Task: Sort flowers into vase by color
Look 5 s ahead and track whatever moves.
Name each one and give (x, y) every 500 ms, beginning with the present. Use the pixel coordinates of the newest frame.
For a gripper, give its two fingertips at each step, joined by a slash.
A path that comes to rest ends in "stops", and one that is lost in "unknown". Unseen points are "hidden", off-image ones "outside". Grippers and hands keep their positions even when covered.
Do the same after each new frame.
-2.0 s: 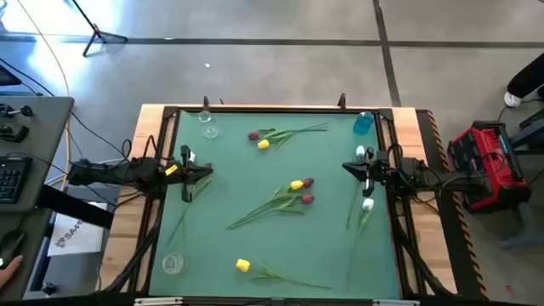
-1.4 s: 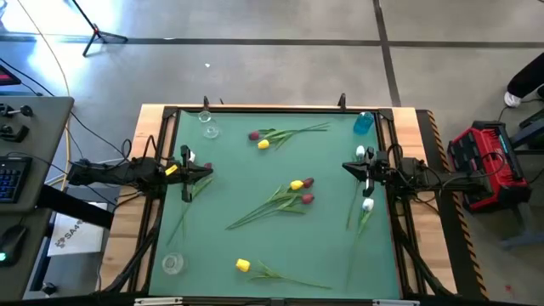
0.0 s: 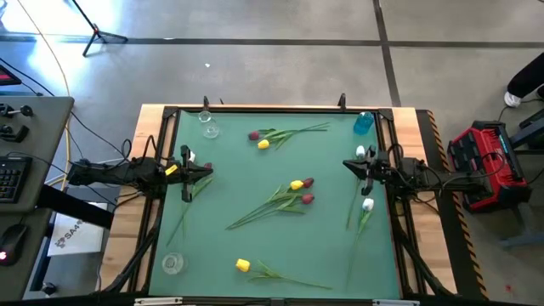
yellow tulip: (287, 136) (287, 136) (287, 136) (287, 136) (287, 136) (287, 136) (287, 136) (287, 136) (286, 132) (285, 128) (284, 125)
dark red tulip: (281, 133) (281, 133) (281, 133) (281, 133) (281, 133) (281, 133) (281, 133) (281, 133) (281, 129) (280, 125) (280, 122)
robot's left gripper: (213, 171)/(213, 171) (210, 167)/(210, 167) (212, 153)/(213, 157) (222, 157)/(225, 163) (231, 151)/(234, 157) (244, 147)/(247, 154) (249, 150)/(253, 156) stops
robot's right gripper: (343, 162)/(343, 162) (349, 150)/(349, 150) (349, 150)/(352, 145) (339, 156)/(343, 151) (329, 166)/(333, 162) (313, 155)/(318, 149) (289, 145)/(291, 139) (300, 128)/(301, 122) (307, 128)/(308, 125) (307, 131)/(308, 130) (306, 126)/(306, 126)

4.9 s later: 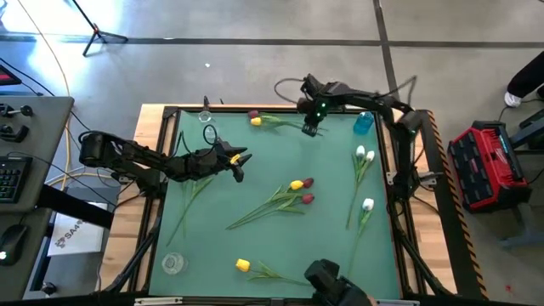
yellow tulip: (284, 124) (285, 128) (292, 133) (292, 133) (292, 133) (294, 133) (283, 121) (259, 115) (258, 125) (264, 134) (272, 129)
robot's left gripper: (248, 150)/(252, 155) (249, 149)/(253, 154) (249, 149)/(253, 154) (249, 149)/(253, 154) (249, 149)/(253, 154) (249, 149)/(253, 154) (249, 149)/(253, 154) (252, 147)/(256, 153) (253, 141)/(256, 148) (263, 142)/(266, 154) (268, 145)/(269, 157)
robot's right gripper: (305, 125)/(305, 125) (299, 121)/(299, 121) (300, 131)/(300, 130) (307, 142)/(309, 136) (309, 142)/(310, 138) (309, 141)/(309, 141) (297, 134)/(297, 134) (279, 130)/(279, 130) (272, 138)/(272, 138) (272, 157)/(272, 157) (271, 158)/(271, 158)

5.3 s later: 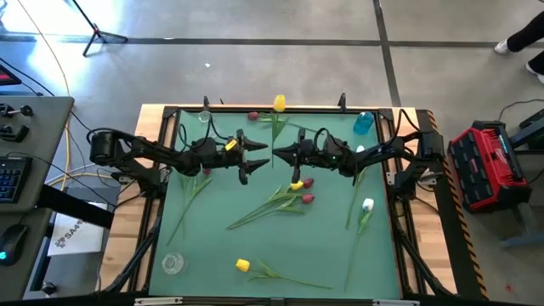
yellow tulip: (277, 127) (275, 130) (274, 131) (273, 130) (258, 112) (210, 82) (191, 71) (192, 81) (193, 90) stops
robot's left gripper: (268, 147)/(270, 160) (270, 148)/(271, 162) (273, 143)/(275, 154) (273, 147)/(273, 148) (258, 125)/(258, 125) (214, 96)/(214, 96) (198, 88)/(198, 88) (200, 102)/(200, 102) (202, 108)/(208, 110) (200, 110)/(207, 114) (206, 120)/(211, 128)
robot's right gripper: (272, 152)/(272, 152) (272, 152)/(272, 152) (272, 153)/(272, 153) (272, 156)/(272, 156) (273, 159)/(275, 154) (274, 162)/(276, 156) (275, 164)/(277, 158) (275, 163)/(278, 157) (274, 156)/(277, 150) (282, 153)/(285, 147) (287, 185)/(288, 179)

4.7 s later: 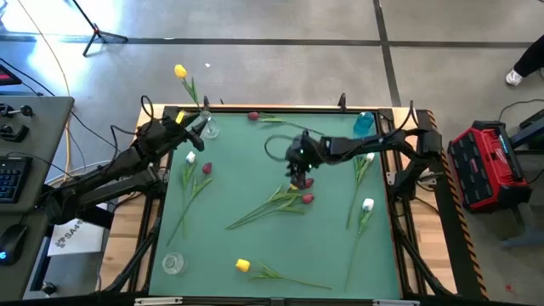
yellow tulip: (271, 201) (271, 201) (270, 196) (269, 191) (267, 188) (263, 181) (262, 182) (261, 181) (264, 174) (263, 157) (250, 134)
dark red tulip: (277, 200) (277, 200) (280, 197) (283, 194) (285, 190) stops
robot's left gripper: (201, 115)/(208, 120) (213, 132)/(216, 142) (226, 158)/(226, 168) (239, 172)/(239, 182) (249, 177)/(249, 186) (253, 183)/(253, 192) (252, 185)/(252, 194) (251, 188)/(251, 190) (251, 178)/(251, 178) (259, 166)/(259, 166) (269, 164)/(269, 164)
robot's right gripper: (285, 175)/(287, 169) (283, 188)/(283, 181) (288, 191)/(287, 186) (289, 185)/(289, 185) (283, 182)/(283, 182) (280, 177)/(280, 177) (279, 179)/(279, 179) (277, 178)/(277, 177) (282, 161)/(284, 153) (297, 153)/(302, 146) (307, 163)/(309, 156)

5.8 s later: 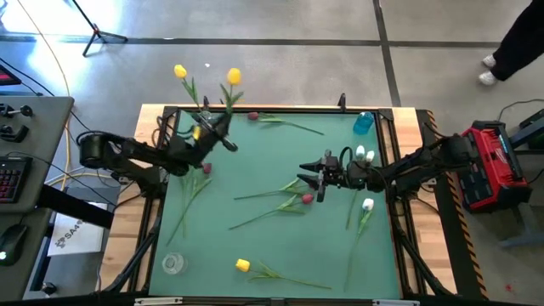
yellow tulip: (230, 98) (218, 84) (207, 71) (212, 73) (218, 88) (218, 89) (218, 89) (218, 89) (211, 89) (203, 89) (201, 89)
robot's left gripper: (232, 110)/(232, 110) (213, 87)/(213, 87) (209, 82)/(209, 82) (213, 86)/(214, 86) (215, 90)/(221, 93) (213, 89)/(220, 94) (218, 105)/(224, 110) (223, 107)/(228, 110) (208, 95)/(214, 96) (211, 101)/(217, 104) (230, 132)/(234, 136)

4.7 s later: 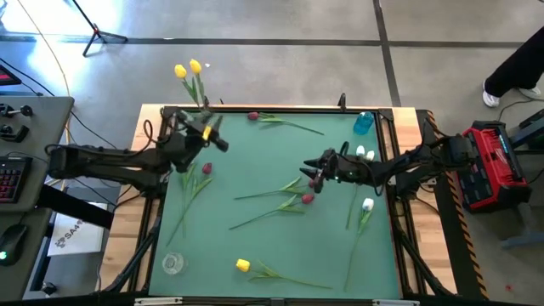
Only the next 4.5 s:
yellow tulip: (275, 275) (275, 275) (275, 275) (275, 275) (275, 275) (275, 275) (274, 261) (273, 247) (277, 214) (273, 194)
robot's left gripper: (218, 112)/(223, 116) (239, 152)/(241, 157) (240, 158)/(242, 163) (247, 181)/(248, 187) (249, 219)/(248, 224) (245, 227)/(244, 233) (245, 222)/(244, 227) (243, 215)/(243, 220) (239, 192)/(240, 197) (250, 181)/(252, 192)
robot's right gripper: (300, 169)/(303, 163) (295, 182)/(297, 176) (288, 202)/(288, 194) (281, 233)/(283, 224) (282, 273)/(283, 263) (286, 284)/(287, 274) (286, 279)/(286, 273) (283, 253)/(283, 253) (288, 222)/(288, 222) (282, 201)/(282, 201)

